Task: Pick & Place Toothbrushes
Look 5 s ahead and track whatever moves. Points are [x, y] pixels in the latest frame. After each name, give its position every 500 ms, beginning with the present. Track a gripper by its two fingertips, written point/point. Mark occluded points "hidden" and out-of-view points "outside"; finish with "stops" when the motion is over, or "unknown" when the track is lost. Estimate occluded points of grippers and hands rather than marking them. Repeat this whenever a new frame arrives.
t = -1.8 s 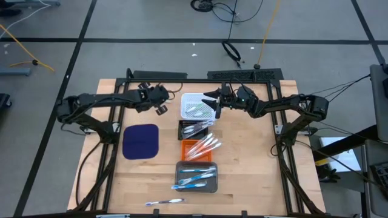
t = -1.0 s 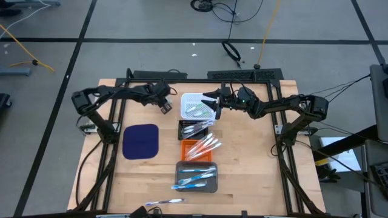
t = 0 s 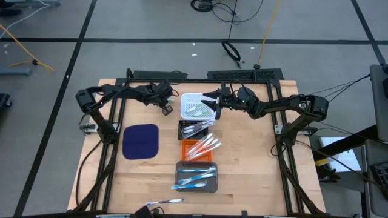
green and white toothbrush: [157, 100] [166, 103] [174, 106] [180, 108] [182, 110] [182, 110] [185, 107] [189, 104] [194, 103] [198, 104] [199, 105]
robot's left gripper: [165, 101]/[165, 102] [167, 98]/[167, 98] [178, 100]/[178, 100] [185, 106]/[185, 106] [184, 109]/[184, 109] [184, 109]/[184, 110] [182, 107]/[184, 111] [177, 110]/[179, 115] stops
robot's right gripper: [201, 100]/[203, 95] [201, 101]/[203, 95] [198, 105]/[199, 99] [192, 109]/[193, 103] [181, 109]/[182, 103] [182, 108]/[182, 106] [184, 103]/[184, 102] [188, 98]/[188, 97] [198, 94]/[198, 92] [201, 95]/[201, 94] [200, 98]/[202, 93]

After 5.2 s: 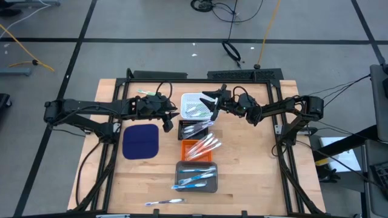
green and white toothbrush: [153, 94] hidden [153, 94] [153, 94] [153, 94] [153, 96] [157, 99] [170, 101] [182, 105] [185, 108] [186, 109]
robot's left gripper: [178, 109]/[179, 114] [164, 94]/[167, 98] [158, 95]/[161, 98] [156, 96]/[158, 100] [156, 97]/[157, 101] [157, 99]/[157, 99] [158, 99]/[158, 99] [175, 98]/[175, 98] [186, 102]/[186, 103] [190, 106]/[190, 107] [189, 106]/[190, 107]
robot's right gripper: [200, 98]/[202, 92] [199, 100]/[201, 94] [199, 101]/[201, 95] [199, 101]/[201, 96] [199, 102]/[201, 96] [199, 102]/[200, 97] [199, 103]/[200, 97] [197, 104]/[198, 98] [193, 106]/[195, 100] [191, 105]/[192, 99] [189, 106]/[189, 105]

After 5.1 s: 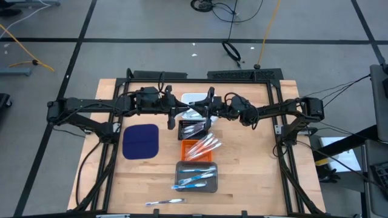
green and white toothbrush: [186, 109] [186, 109] [189, 107] [194, 105] [199, 107] [203, 111] [206, 113] stops
robot's left gripper: [189, 106]/[190, 108] [188, 106]/[188, 109] [178, 103]/[179, 108] [172, 113]/[174, 118] [173, 115]/[175, 120] [173, 116]/[175, 121] [173, 117]/[175, 122] [171, 141]/[171, 146] [166, 178]/[166, 183] [162, 199]/[163, 204] [159, 201]/[160, 205]
robot's right gripper: [189, 106]/[189, 105] [189, 106]/[189, 105] [190, 102]/[190, 101] [196, 96]/[196, 95] [199, 98]/[200, 98] [197, 102]/[198, 99] stops

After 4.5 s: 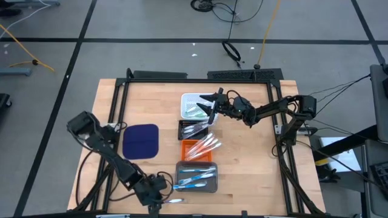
purple and white toothbrush: [165, 202] [164, 201] [164, 201] [161, 194] [167, 178] [175, 154] [183, 131] [184, 127] [185, 123] [187, 123] [197, 122]
robot's left gripper: [162, 199]/[163, 204] [159, 201]/[160, 205] [158, 203]/[158, 203] [157, 196]/[157, 196] [164, 180]/[164, 180] [176, 147]/[176, 147] [182, 131]/[182, 131] [182, 124]/[182, 124] [183, 122]/[183, 122] [182, 122]/[183, 124] [178, 121]/[180, 126]
robot's right gripper: [197, 103]/[199, 96] [197, 103]/[199, 96] [197, 103]/[199, 96] [197, 103]/[199, 97] [197, 104]/[199, 98] [195, 114]/[195, 106] [193, 122]/[193, 114] [195, 123]/[194, 115] [195, 119]/[195, 118] [195, 119]/[195, 118] [205, 118]/[205, 117]

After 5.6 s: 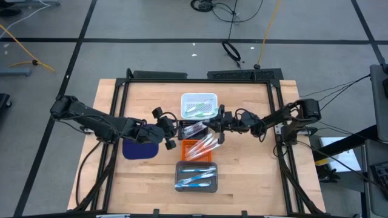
robot's left gripper: [179, 121]/[181, 126] [179, 121]/[181, 126] [179, 120]/[181, 126] [179, 124]/[180, 129] [174, 123]/[174, 129] [163, 121]/[164, 126] [158, 123]/[159, 127] stops
robot's right gripper: [202, 122]/[202, 121] [201, 123]/[201, 122] [200, 126]/[201, 119] [200, 124]/[202, 114] [218, 125]/[219, 116] [232, 121]/[234, 112] [232, 121]/[235, 112] [236, 120]/[238, 111] [252, 114]/[253, 104] [254, 115]/[254, 106] [242, 133]/[241, 124]

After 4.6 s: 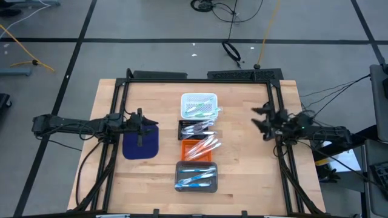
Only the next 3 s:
robot's right gripper: [248, 121]/[249, 111] [241, 133]/[241, 124] stops

